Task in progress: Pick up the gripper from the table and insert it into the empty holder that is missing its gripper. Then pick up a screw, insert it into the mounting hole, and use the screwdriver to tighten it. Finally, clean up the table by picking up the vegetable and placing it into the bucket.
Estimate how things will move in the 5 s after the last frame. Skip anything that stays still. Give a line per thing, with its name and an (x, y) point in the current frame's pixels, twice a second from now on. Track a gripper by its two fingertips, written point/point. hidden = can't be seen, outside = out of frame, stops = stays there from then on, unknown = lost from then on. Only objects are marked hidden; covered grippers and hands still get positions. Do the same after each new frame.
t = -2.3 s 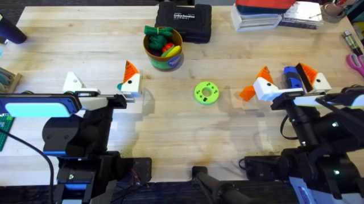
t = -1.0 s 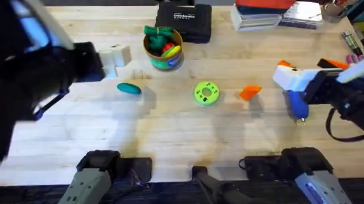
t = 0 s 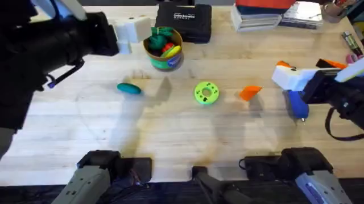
robot's left gripper: (113, 21)/(146, 20) (141, 41)/(173, 60) (147, 63)/(175, 82) (150, 70)/(176, 87) (150, 70)/(176, 87) (152, 71)/(178, 89) (166, 79)/(187, 102) stops
robot's right gripper: (282, 63)/(318, 63) (282, 63)/(318, 63) (282, 63)/(318, 63) (282, 63)/(318, 63) (282, 63)/(318, 63) (282, 63)/(318, 63) (282, 63)/(318, 63) (282, 64)/(318, 63) (268, 79)/(300, 70) (245, 96)/(267, 83) (248, 96)/(263, 86)

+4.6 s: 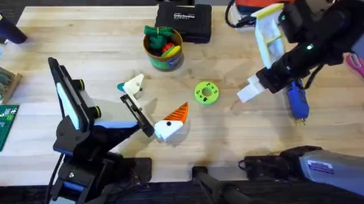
orange gripper finger: hidden (249, 93) (249, 93) (249, 93) (223, 87) (198, 82) (177, 78) (162, 77) (157, 77) stops
robot's right gripper: (245, 97)/(265, 84) (248, 96)/(262, 87) (249, 95)/(259, 88) (254, 92)/(254, 92) (260, 79)/(260, 79) (224, 63)/(224, 63) (180, 80)/(180, 80) (174, 80)/(174, 80) (168, 76)/(168, 76) stops

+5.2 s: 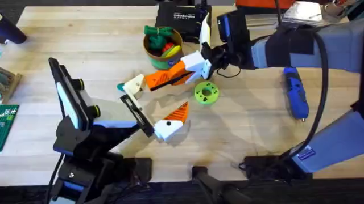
orange gripper finger: (159, 80) (157, 80) (156, 80) (156, 80) (159, 76) (163, 69) (165, 70) (157, 84) (153, 86) (151, 83) (148, 81)
robot's right gripper: (171, 78)/(171, 78) (168, 80)/(168, 80) (168, 80)/(168, 80) (168, 80)/(168, 80) (172, 73)/(172, 73) (177, 61)/(177, 61) (176, 68)/(176, 68) (172, 83)/(172, 83) (165, 82)/(165, 82) (162, 80)/(162, 80) (158, 77)/(158, 77)

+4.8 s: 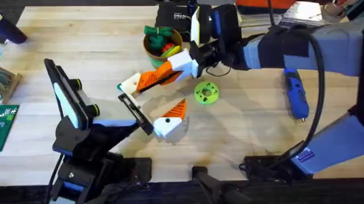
orange gripper finger: (150, 82) (146, 80) (143, 79) (139, 80) (137, 79) (137, 79) (136, 79) (141, 81) (145, 83) (149, 84) (149, 84)
robot's left gripper: (165, 79)/(187, 101) (162, 77)/(185, 98) (160, 75)/(183, 95) (157, 74)/(181, 93) (156, 74)/(180, 91) (154, 73)/(179, 90) (154, 73)/(179, 90) (158, 75)/(182, 94) (167, 80)/(188, 103) stops
robot's right gripper: (159, 77)/(159, 77) (155, 75)/(155, 75) (149, 72)/(149, 72) (142, 75)/(142, 75) (138, 74)/(138, 74) (137, 74)/(137, 74) (137, 74)/(137, 74) (138, 74)/(140, 76) (139, 66)/(145, 76) (151, 69)/(155, 83) (153, 76)/(155, 80)

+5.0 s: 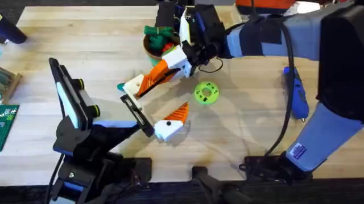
robot's right gripper: (153, 76)/(155, 80) (154, 78)/(154, 78) (151, 74)/(151, 74) (147, 76)/(147, 76) (146, 76)/(147, 77) (143, 76)/(147, 80) (139, 72)/(151, 81) (168, 55)/(187, 61) (203, 58)/(231, 54) (199, 88)/(224, 82) (202, 98)/(211, 95)

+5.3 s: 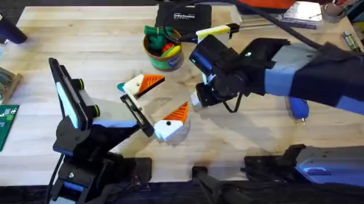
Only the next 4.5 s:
robot's right gripper: (202, 100)/(210, 97) (204, 100)/(208, 99) (206, 99)/(206, 99) (209, 94)/(209, 94) (191, 61)/(191, 61) (157, 55)/(157, 55) (146, 60)/(146, 60) (139, 79)/(139, 79) (141, 77)/(141, 77) (140, 81)/(140, 81)

